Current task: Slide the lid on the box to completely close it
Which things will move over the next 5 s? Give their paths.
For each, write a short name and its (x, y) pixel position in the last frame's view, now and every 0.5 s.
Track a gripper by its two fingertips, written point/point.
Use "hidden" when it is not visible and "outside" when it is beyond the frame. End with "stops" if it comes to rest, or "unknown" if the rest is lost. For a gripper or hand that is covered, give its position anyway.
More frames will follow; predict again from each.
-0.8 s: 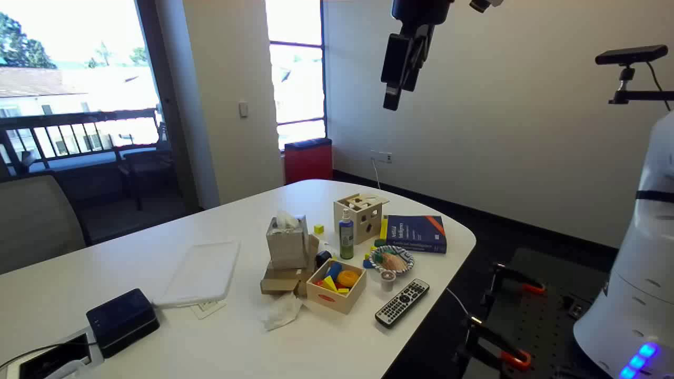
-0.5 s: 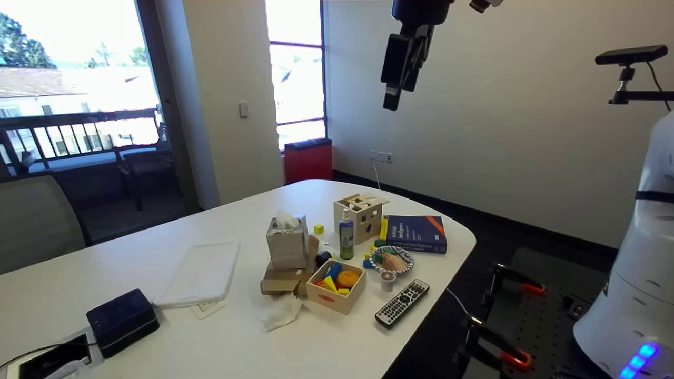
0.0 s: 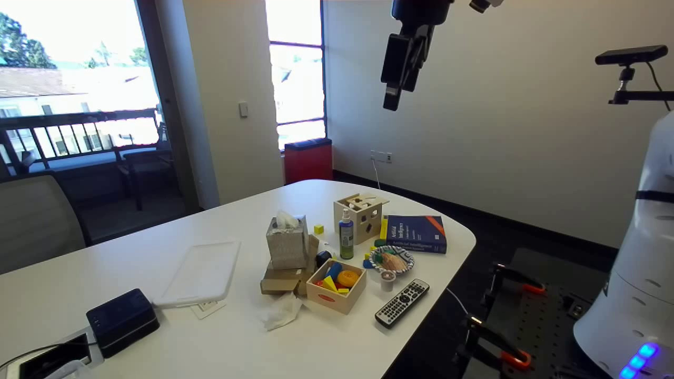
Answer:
gripper: (405, 90)/(390, 107) (375, 103)/(357, 118) (367, 113)/(348, 123) (374, 122)/(355, 129) (388, 142)/(369, 148) (399, 163)/(380, 168) (399, 182)/(380, 186) (397, 188)/(378, 191) (396, 196)/(377, 199) (392, 201)/(373, 204) (388, 202)/(369, 203)

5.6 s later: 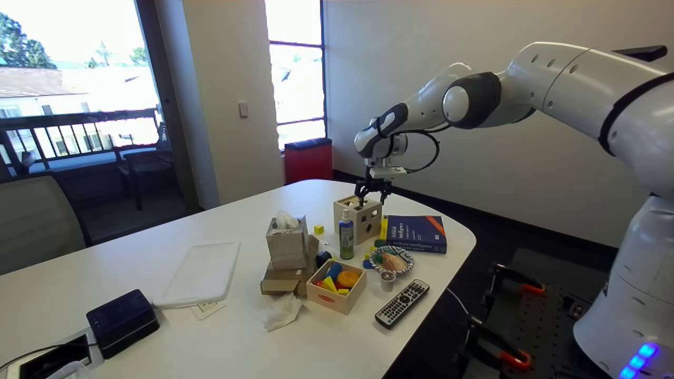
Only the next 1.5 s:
gripper: (381, 204)/(362, 205) (377, 205)/(358, 207) (374, 189)/(356, 191) (358, 168)/(338, 171)

